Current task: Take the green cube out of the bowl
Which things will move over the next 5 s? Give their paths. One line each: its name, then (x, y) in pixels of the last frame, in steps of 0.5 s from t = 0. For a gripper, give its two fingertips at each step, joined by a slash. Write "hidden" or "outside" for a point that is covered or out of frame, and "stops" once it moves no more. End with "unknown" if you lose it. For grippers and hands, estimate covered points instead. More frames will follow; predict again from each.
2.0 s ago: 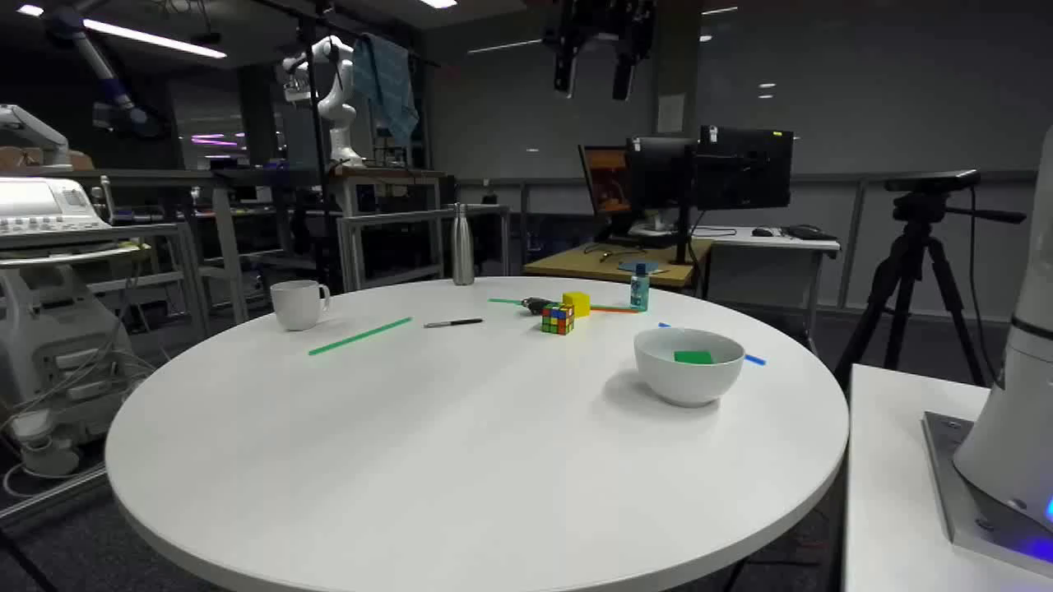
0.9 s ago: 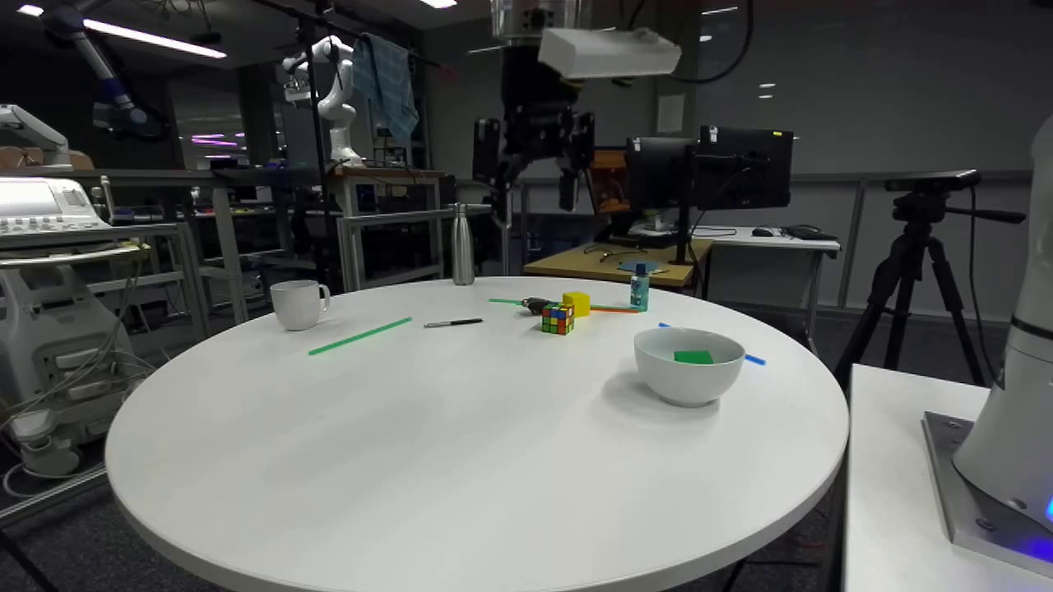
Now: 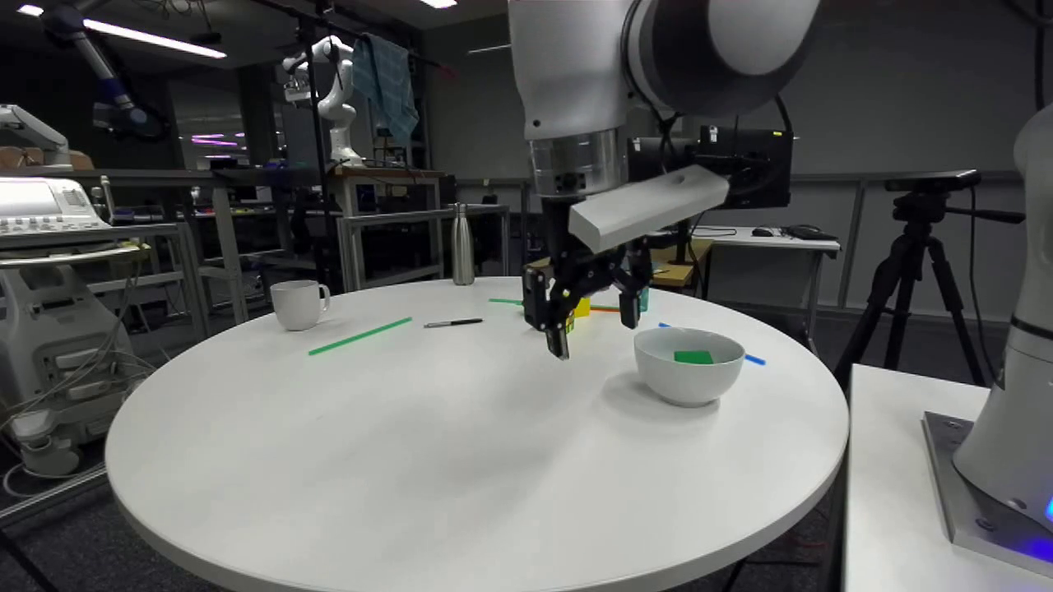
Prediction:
white bowl: (689, 365) (689, 365) (689, 365) (689, 365) (689, 365) (689, 365) (689, 367) (690, 374) (692, 380) (695, 386) (674, 367)
green cube: (693, 367) (693, 367) (693, 367) (693, 367) (693, 367) (693, 367) (692, 368) (689, 374) (688, 380) (687, 386) (665, 367)
gripper: (622, 326)/(560, 354) (655, 313)/(597, 337) (653, 294)/(600, 314) (644, 319)/(591, 337) (654, 337)/(604, 359) (668, 355)/(618, 379) (674, 368)/(630, 391) (664, 394)/(650, 402) (660, 407)/(654, 410) (658, 411)/(653, 414) (643, 386)/(638, 389)

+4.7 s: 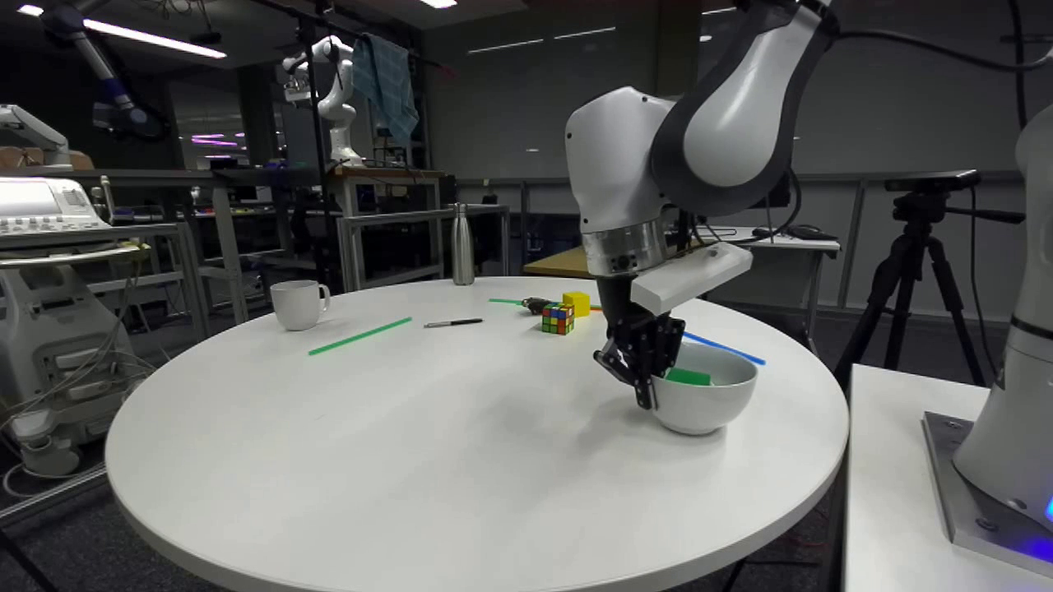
white bowl: (696, 388) (656, 348) (615, 307) (549, 308) (490, 310) (456, 316) (427, 326) (406, 341) (402, 342) (399, 336) (393, 332)
green cube: (686, 388) (647, 349) (607, 309) (542, 311) (484, 313) (461, 314) hidden hidden hidden hidden hidden
gripper: (653, 406)/(648, 409) (630, 364)/(625, 367) (575, 322)/(570, 324) (512, 315)/(507, 317) (450, 320)/(445, 322) (417, 323)/(411, 324) (382, 326)/(376, 327) (360, 336)/(354, 335) (359, 336)/(352, 335) (362, 326)/(356, 324) (361, 315)/(356, 312)

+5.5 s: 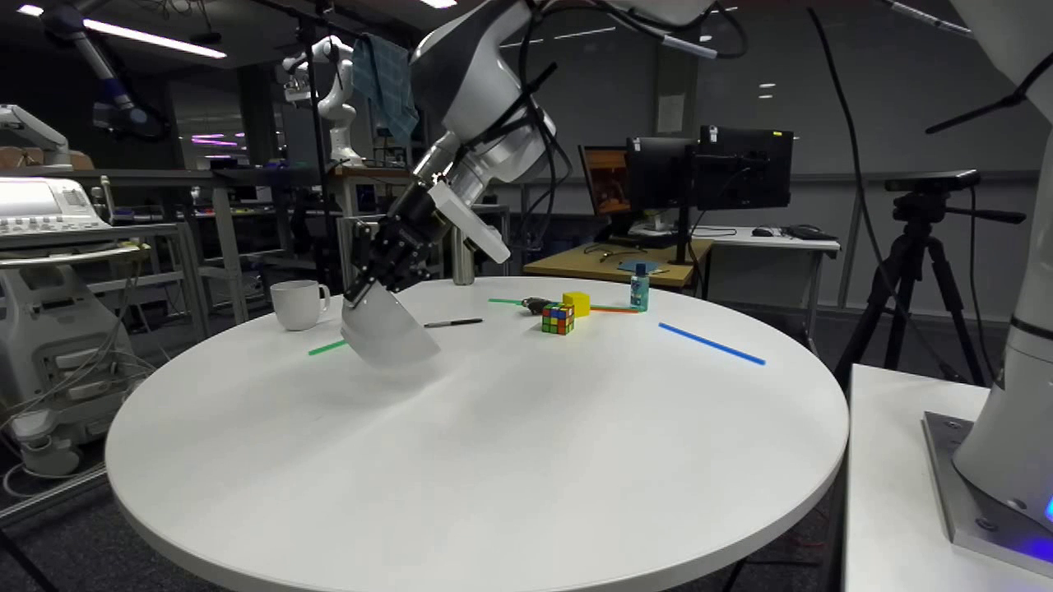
white bowl: (387, 329) (379, 327) (372, 323) (365, 318) (360, 311) (355, 307) (353, 309) (351, 309) (350, 307) (364, 326) (392, 353)
green cube: hidden hidden hidden hidden hidden hidden hidden hidden (508, 357) (561, 350) (561, 350)
gripper: (356, 310)/(351, 307) (350, 307)/(345, 304) (345, 302)/(340, 298) (343, 292)/(338, 288) (340, 283)/(335, 279) (336, 273)/(333, 267) (341, 277)/(337, 271) (337, 273)/(335, 267) (339, 268)/(336, 262) (346, 295)/(343, 289) (365, 329)/(361, 325)

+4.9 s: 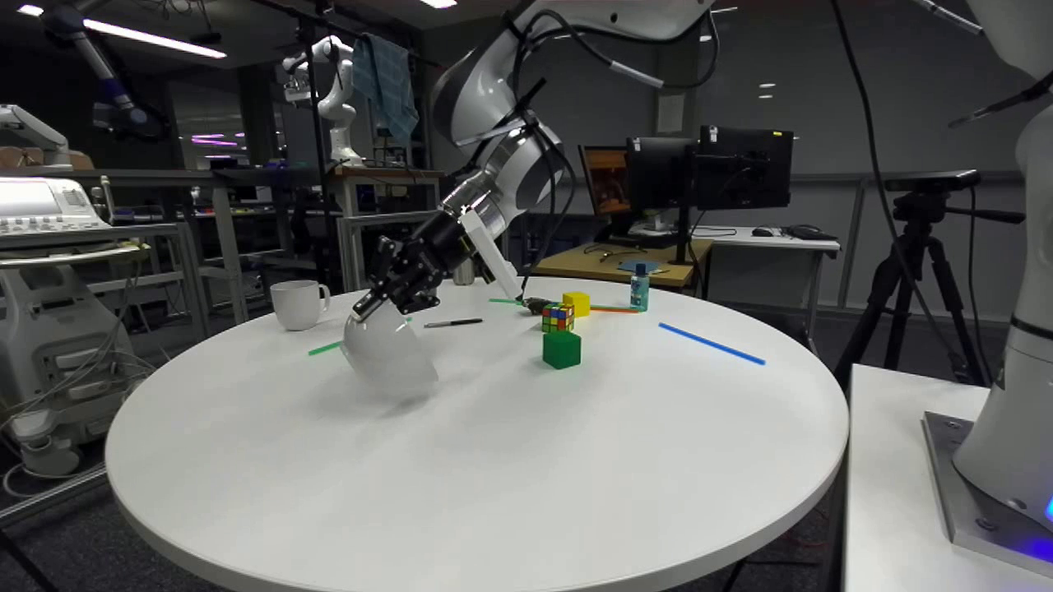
white bowl: (388, 352) (413, 357) (434, 335) (456, 332) (471, 326) (475, 326) (482, 330) (484, 335) (485, 342) stops
gripper: (363, 326)/(358, 322) (384, 341)/(379, 338) (405, 332)/(400, 331) (426, 332)/(422, 333) (445, 328)/(441, 329) (453, 330)/(450, 332) (463, 341)/(460, 343) (468, 351)/(466, 354) (471, 360)/(470, 364) stops

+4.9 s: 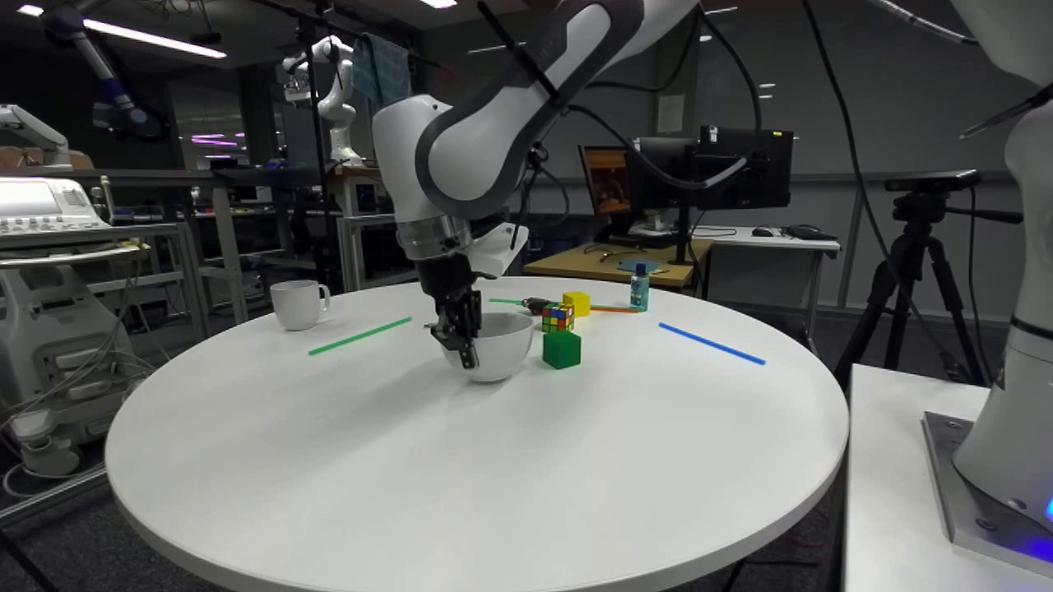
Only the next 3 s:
gripper: (474, 364)/(472, 367) (475, 368)/(472, 373) (472, 348)/(456, 371) (465, 325)/(441, 356) (449, 301)/(415, 332) (414, 273)/(356, 301) (467, 192)/(399, 225)

